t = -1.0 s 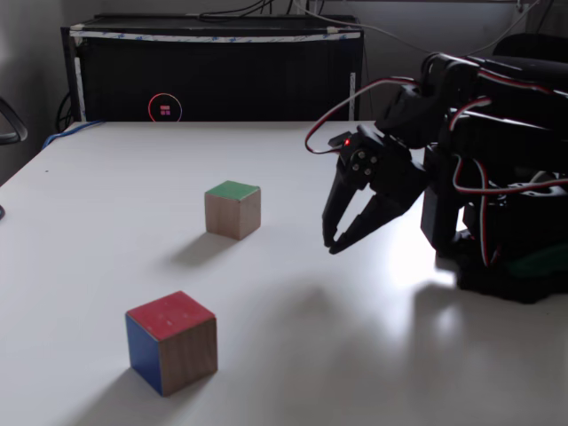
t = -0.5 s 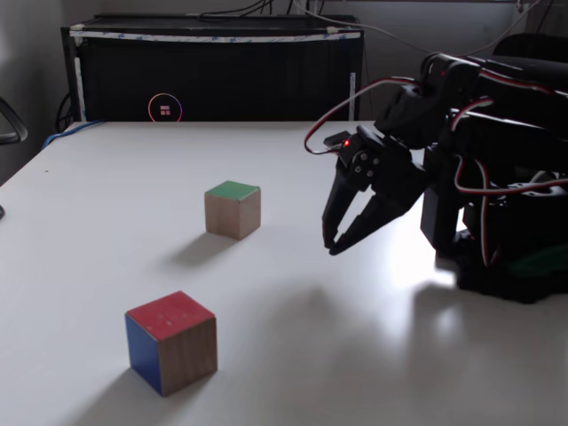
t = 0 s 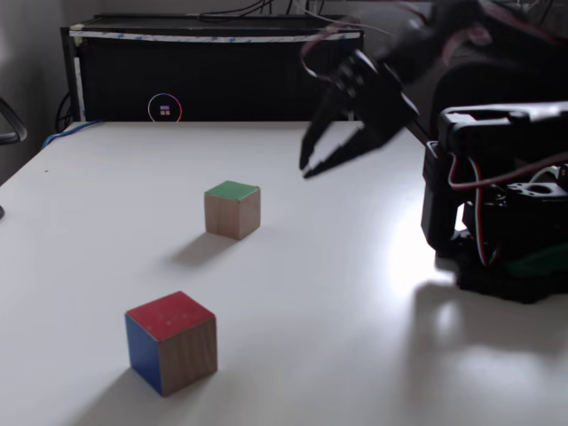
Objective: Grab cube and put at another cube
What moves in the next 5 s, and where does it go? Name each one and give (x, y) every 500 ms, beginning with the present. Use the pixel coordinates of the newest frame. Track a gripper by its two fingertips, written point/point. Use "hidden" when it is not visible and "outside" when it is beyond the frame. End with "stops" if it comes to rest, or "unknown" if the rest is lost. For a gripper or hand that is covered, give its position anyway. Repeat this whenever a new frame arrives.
wooden cube with green top: (233, 209) (233, 209) (233, 209) (233, 209) (231, 209) (223, 208) (215, 206) (193, 246) (176, 265) (169, 276) (169, 276)
gripper: (304, 175)/(304, 175) (273, 171)/(227, 144) (251, 193)/(197, 171) (249, 208)/(199, 189) (248, 222)/(212, 209) (248, 206)/(215, 191) (238, 217)/(193, 198) (218, 261)/(163, 248) (202, 281)/(143, 269) (203, 284)/(132, 274) (218, 275)/(107, 264)

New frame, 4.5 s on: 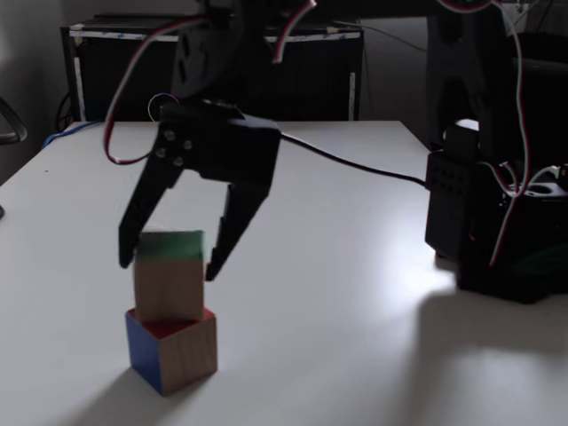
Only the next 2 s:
gripper: (203, 284)/(132, 274) (218, 275)/(107, 264) (261, 134)/(201, 71) (281, 190)/(279, 186) (322, 232)/(322, 232)

